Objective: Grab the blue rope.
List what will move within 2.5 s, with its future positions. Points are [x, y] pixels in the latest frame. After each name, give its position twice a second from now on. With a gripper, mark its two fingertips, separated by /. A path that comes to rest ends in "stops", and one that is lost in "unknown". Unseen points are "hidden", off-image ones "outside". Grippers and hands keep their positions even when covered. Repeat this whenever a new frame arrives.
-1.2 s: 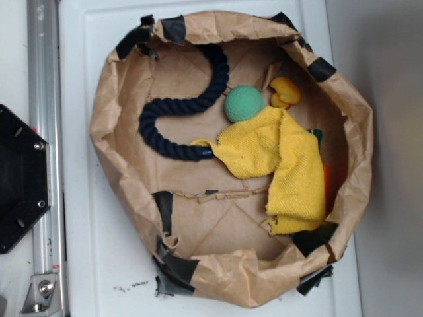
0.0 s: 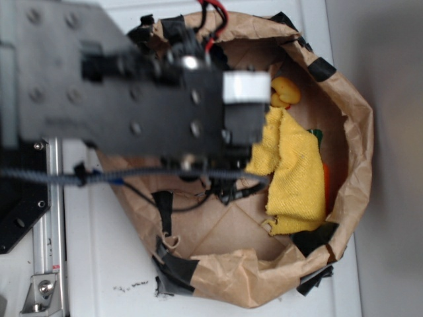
dark blue rope: [186, 106] [186, 106] [186, 106] [187, 108] [188, 120] [188, 131]
black robot gripper: [198, 158]/[192, 89] [190, 150]/[182, 91] [185, 121]/[179, 83] [190, 118]/[186, 97] [194, 131]/[190, 110] [196, 143]/[192, 122]

